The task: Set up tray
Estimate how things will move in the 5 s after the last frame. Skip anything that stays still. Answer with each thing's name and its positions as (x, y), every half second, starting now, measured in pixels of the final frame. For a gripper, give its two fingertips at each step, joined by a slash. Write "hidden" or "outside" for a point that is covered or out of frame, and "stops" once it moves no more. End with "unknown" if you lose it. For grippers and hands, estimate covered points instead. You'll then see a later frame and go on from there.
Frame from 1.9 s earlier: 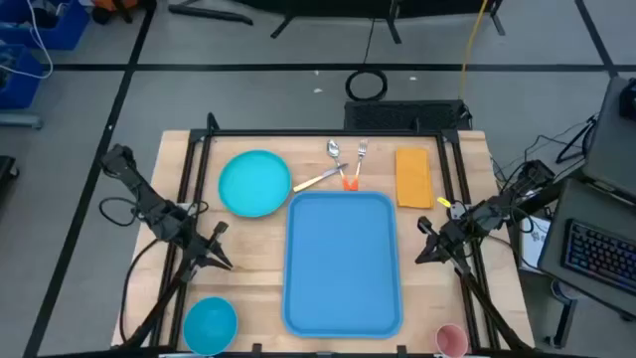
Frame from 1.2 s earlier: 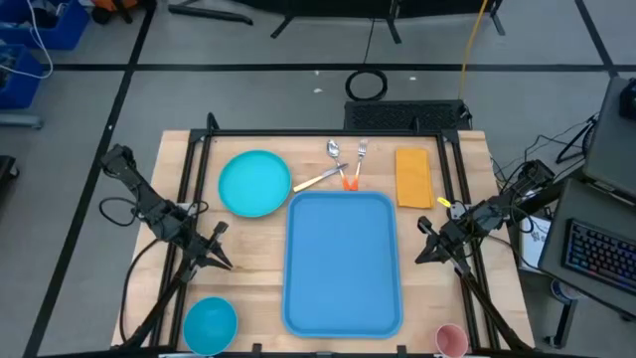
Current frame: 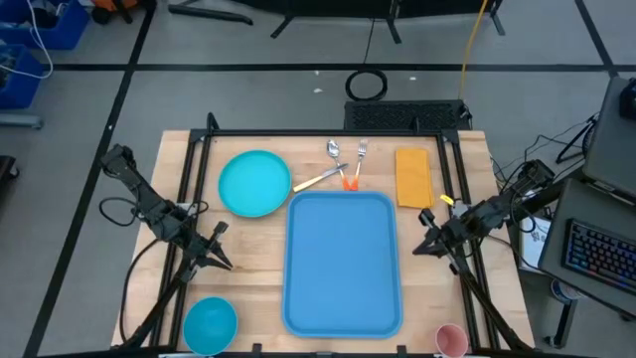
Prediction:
robot's left gripper: (233, 269)/(231, 271) (233, 269)/(231, 271) (233, 269)/(231, 271) (234, 266)/(232, 269) (232, 261)/(231, 264) (239, 209)/(239, 212) (234, 195)/(235, 197) (236, 195)/(236, 197) (236, 194)/(237, 196) (234, 191)/(235, 193) (233, 189)/(234, 191)
robot's right gripper: (413, 254)/(413, 254) (421, 247)/(421, 247) (416, 245)/(416, 245) (409, 246)/(409, 246) (397, 223)/(397, 223) (395, 217)/(395, 217) (386, 211)/(386, 211) (382, 214)/(382, 214) (376, 218)/(376, 218) (357, 231)/(357, 231) (359, 246)/(357, 239)

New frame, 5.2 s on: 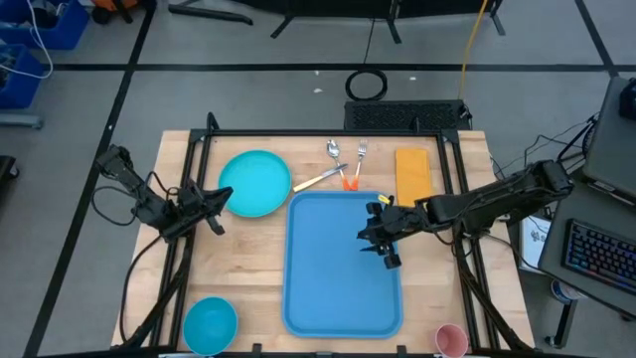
robot's right gripper: (361, 251)/(357, 240) (376, 268)/(371, 255) (397, 292)/(394, 279) (409, 314)/(412, 302) (416, 327)/(421, 319) (429, 339)/(438, 332) (436, 342)/(446, 336) (433, 342)/(443, 337) (431, 342)/(441, 337) (431, 344)/(439, 341) (441, 345)/(441, 345)

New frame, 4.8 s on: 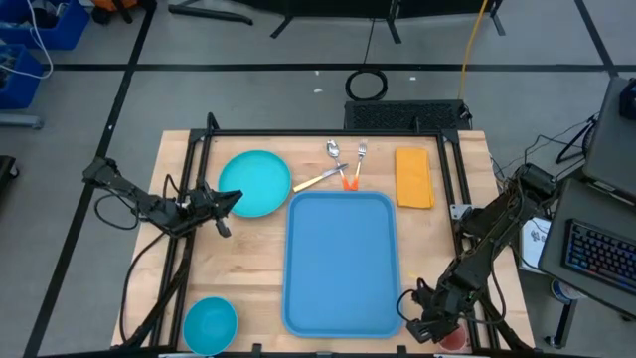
pink cup: (451, 336) (453, 336) (449, 322) (444, 315) hidden hidden hidden hidden (384, 301) stops
robot's right gripper: (436, 344)/(437, 343) (440, 344)/(440, 344) (442, 333)/(443, 333) (439, 328)/(439, 328) (429, 316)/(429, 316) (417, 306)/(417, 306) (409, 301)/(409, 301) (406, 294)/(406, 294) (402, 302)/(402, 302) (404, 303)/(404, 303) (404, 308)/(404, 308)

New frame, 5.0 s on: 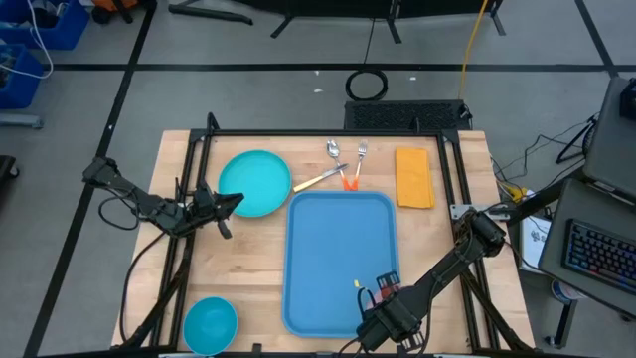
pink cup: (383, 305) (385, 308) (385, 312) (385, 315) stops
robot's left gripper: (244, 195)/(245, 197) (244, 195)/(245, 197) (244, 196)/(245, 198) (244, 196)/(245, 198) (244, 196)/(245, 198) (244, 196)/(245, 198) (242, 192)/(244, 194) (247, 200)/(248, 202) (256, 196)/(261, 204) (261, 198)/(265, 207) (262, 203)/(265, 212)
robot's right gripper: (404, 308)/(404, 308) (400, 314)/(400, 314) (400, 316)/(400, 316) (394, 322)/(395, 316) (393, 328)/(394, 318) (396, 329)/(398, 318) (376, 278)/(377, 268) (365, 253)/(365, 244) (366, 239)/(366, 229) (371, 241)/(370, 231) (371, 242)/(371, 232)

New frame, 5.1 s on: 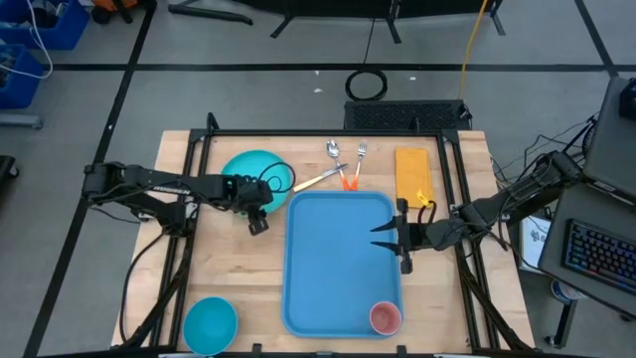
teal plate: (254, 183) (254, 182) (254, 181) (255, 179) (261, 175) (276, 182) (293, 192) (312, 218) (326, 241) (333, 253) (339, 262)
robot's left gripper: (262, 203)/(265, 213) (264, 205)/(267, 215) (263, 206)/(266, 215) (265, 205)/(266, 207) (266, 203)/(266, 204) (276, 200)/(276, 200) (296, 227)/(296, 228) (305, 253)/(305, 254) (311, 278)/(311, 278) (318, 290)/(318, 290) (320, 297)/(319, 297)

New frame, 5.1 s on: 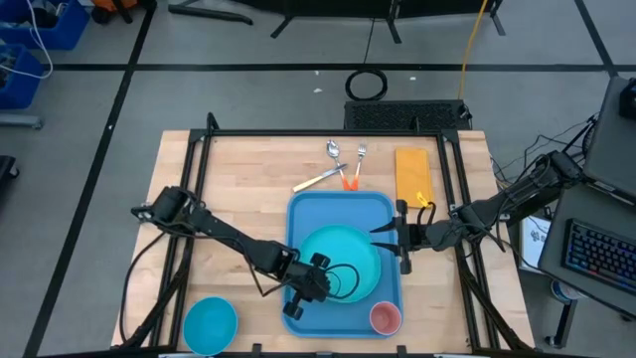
robot's left gripper: (320, 299)/(320, 299) (322, 298)/(321, 300) (322, 301)/(321, 303) (322, 298)/(318, 306) (320, 288)/(316, 298) (300, 261)/(299, 268) (296, 258)/(296, 260) (289, 261)/(289, 261) (293, 268)/(293, 268) (291, 254)/(291, 254) (284, 250)/(285, 256)

